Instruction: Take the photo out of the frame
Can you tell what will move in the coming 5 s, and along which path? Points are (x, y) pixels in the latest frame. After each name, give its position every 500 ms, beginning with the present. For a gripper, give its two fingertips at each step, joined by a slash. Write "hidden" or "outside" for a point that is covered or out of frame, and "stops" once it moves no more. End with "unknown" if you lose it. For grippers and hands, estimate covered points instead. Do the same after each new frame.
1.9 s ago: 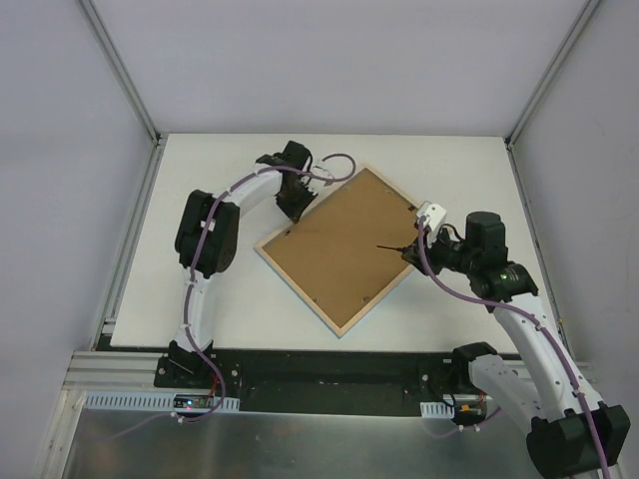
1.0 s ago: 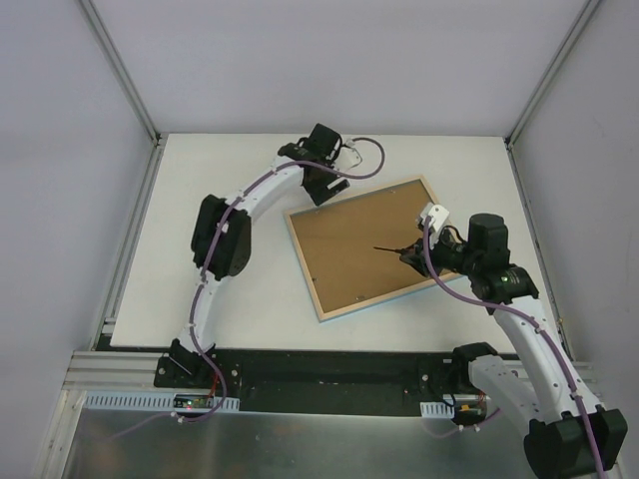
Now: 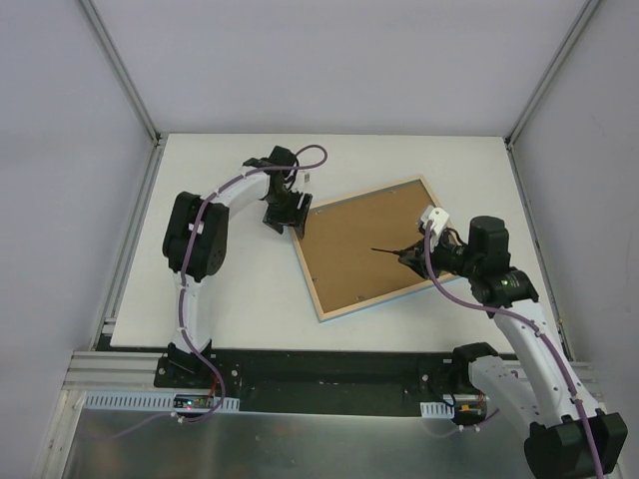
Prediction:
red-handled screwdriver: (397, 252) (386, 261) (350, 265) (329, 257) (321, 255) (321, 254) (321, 252) (321, 249) (320, 249) (320, 254) (321, 255)
robot's left gripper: (285, 232)/(303, 235) (290, 233)/(300, 235) (293, 217)/(299, 219) stops
robot's right gripper: (399, 257)/(403, 252) (388, 266)/(390, 260) (350, 269)/(351, 263) (322, 255)/(323, 249) (318, 260)/(320, 255) (318, 260)/(319, 254) (317, 257)/(319, 251) (318, 254)/(320, 248) (316, 255)/(318, 249) stops

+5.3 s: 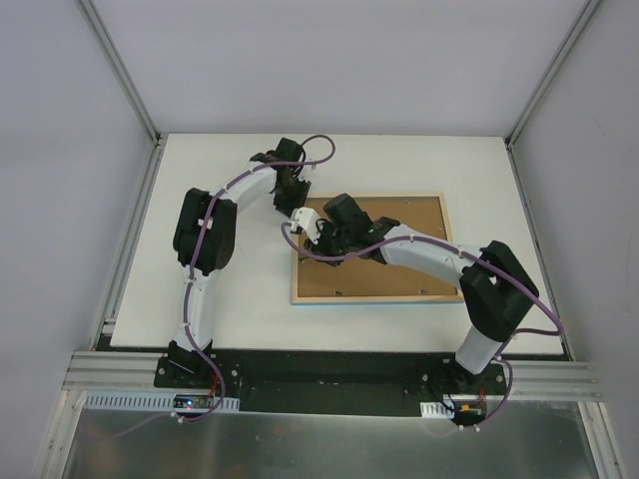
blue wooden picture frame: (374, 246) (374, 246) (351, 247) (332, 247) stops
brown backing board: (374, 246) (374, 246) (351, 247) (332, 247) stops
red-handled screwdriver: (321, 252) (338, 239) (410, 237) (464, 242) (465, 250) stops
robot's left gripper: (296, 218)/(301, 220) (295, 218)/(301, 220) (271, 216)/(276, 218) (259, 213)/(264, 214) (259, 209)/(265, 211) (260, 212)/(266, 213) (261, 214)/(268, 215) (260, 210)/(268, 212) (256, 205)/(268, 208) (280, 218)/(295, 232) (310, 255)/(318, 277)
robot's right gripper: (317, 258)/(319, 252) (329, 251)/(331, 245) (429, 233)/(432, 227) (470, 254)/(473, 250) (465, 251)/(469, 249) (459, 238)/(465, 238) (462, 236)/(468, 236) (460, 238)/(468, 238) (455, 233)/(475, 233) (416, 234)/(435, 232) (404, 251)/(416, 250)

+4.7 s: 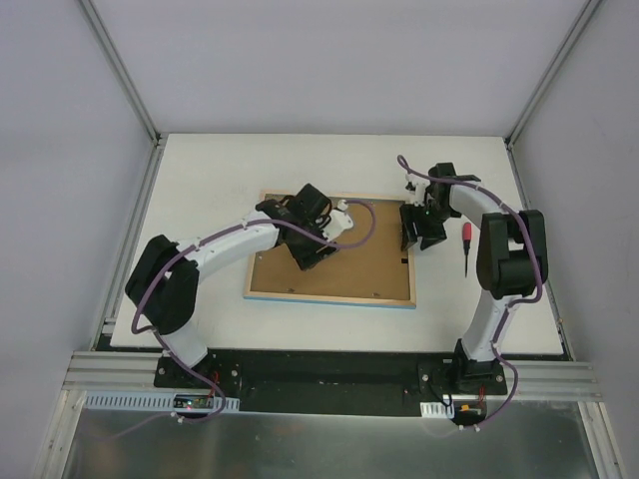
blue wooden picture frame: (332, 247) (332, 247) (331, 252) (331, 250) (332, 246) (333, 239) (333, 237) (329, 237) (330, 230) (332, 224) (331, 223)
brown backing board: (332, 247) (332, 247) (331, 252) (331, 250) (332, 246) (333, 239) (333, 237) (329, 237) (330, 230) (332, 224) (331, 223)
robot's left gripper: (302, 245)/(312, 264) (318, 258)/(325, 281) (335, 277)/(338, 306) (342, 279)/(344, 308) (346, 267)/(348, 299) (346, 280)/(346, 289) (343, 281)/(343, 286) (340, 277)/(340, 283) (344, 264)/(344, 271) (350, 246)/(350, 254) (349, 239)/(350, 247)
robot's right gripper: (404, 249)/(421, 248) (406, 252)/(411, 251) (408, 245)/(408, 245) (408, 240)/(408, 240) (409, 237)/(410, 237) (409, 235)/(410, 235) (409, 236)/(410, 236) (402, 235)/(411, 237) (409, 223)/(422, 225) (445, 202)/(457, 204) (443, 225)/(457, 206)

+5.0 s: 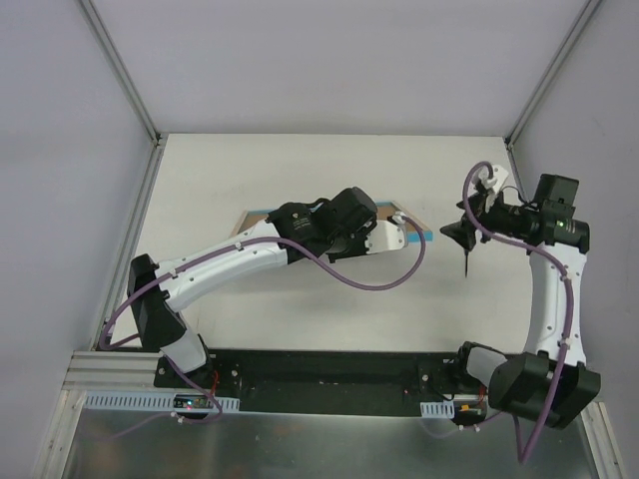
blue wooden picture frame: (330, 223) (329, 223) (328, 226) (325, 230) (324, 230) (321, 227) (319, 227) (327, 226) (327, 210) (284, 176) (259, 175)
autumn forest photo: hidden hidden hidden hidden hidden hidden hidden hidden hidden (284, 178) (260, 176)
robot's left gripper: (349, 238)/(350, 246) (347, 237)/(348, 245) (347, 238)/(349, 246) (346, 240)/(347, 248) (343, 228)/(348, 259) (328, 225)/(331, 253) (324, 230)/(325, 241) (325, 234)/(325, 241) (342, 221)/(344, 228) (292, 159)/(297, 162) (270, 138)/(275, 139)
robot's right gripper: (442, 228)/(457, 206) (431, 243)/(444, 206) (408, 261)/(410, 225) (401, 243)/(402, 226) (401, 236)/(402, 226) (402, 233)/(402, 224) (402, 231)/(403, 223) (402, 237)/(406, 207) (440, 203)/(465, 181) (451, 203)/(478, 195) (447, 204)/(471, 199)

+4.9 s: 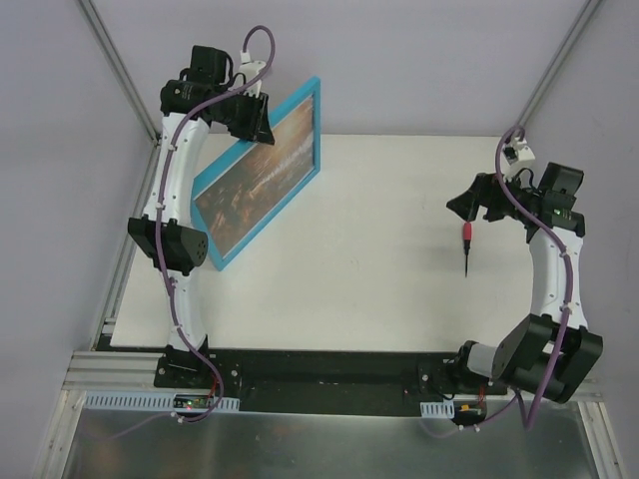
blue wooden picture frame: (258, 175) (273, 180) (298, 197) (315, 216) (340, 230) (346, 235) (346, 235) (343, 236) (335, 239) (332, 240) (347, 231)
autumn forest photo: (258, 176) (275, 180) (299, 197) (316, 216) (339, 231) (346, 235) (346, 235) (343, 236) (335, 239) (331, 241) (330, 242)
robot's left gripper: (271, 139)/(276, 140) (256, 138)/(261, 137) (266, 170)/(270, 167) (272, 205)/(277, 202) (291, 228)/(296, 225) (297, 231)/(304, 228) (294, 231)/(309, 225) (284, 228)/(302, 224) (268, 226)/(281, 224) (267, 229)/(274, 228) (277, 216)/(284, 215)
robot's right gripper: (448, 203)/(472, 199) (417, 214)/(436, 211) (378, 224)/(395, 229) (375, 229)/(393, 233) (383, 235)/(402, 237) (395, 240)/(410, 240) (399, 243)/(408, 242) (397, 241)/(403, 241) (385, 239)/(391, 239) (384, 237)/(390, 236) (397, 225)/(403, 224)

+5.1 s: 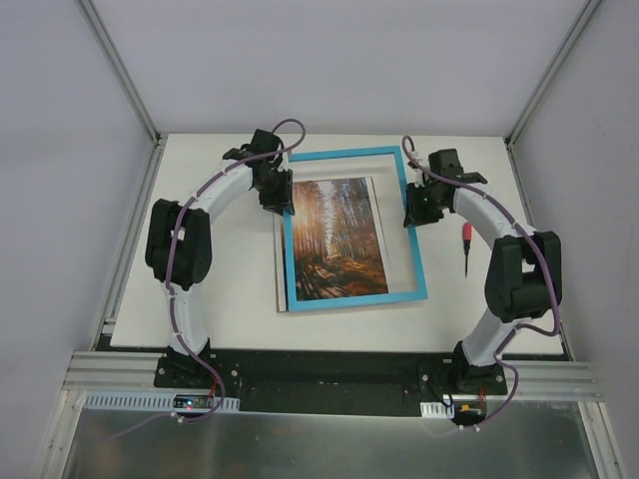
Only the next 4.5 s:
blue wooden picture frame: (352, 228) (387, 232) (423, 243) (443, 242) (457, 238) (466, 235) stops
robot's left gripper: (285, 213)/(292, 212) (328, 213)/(334, 213) (361, 221)/(368, 221) (380, 232)/(386, 232) (387, 235)/(397, 235) (385, 236)/(400, 237) (386, 238)/(401, 239) (381, 225)/(402, 227) (282, 190)/(309, 199) (246, 221)/(273, 226)
robot's right gripper: (407, 224)/(413, 224) (450, 233)/(456, 233) (485, 246)/(491, 247) (502, 254)/(507, 255) (510, 251)/(516, 252) (525, 246)/(531, 247) (519, 239)/(525, 240) (514, 230)/(535, 230) (449, 178)/(471, 171) (361, 221)/(377, 214)

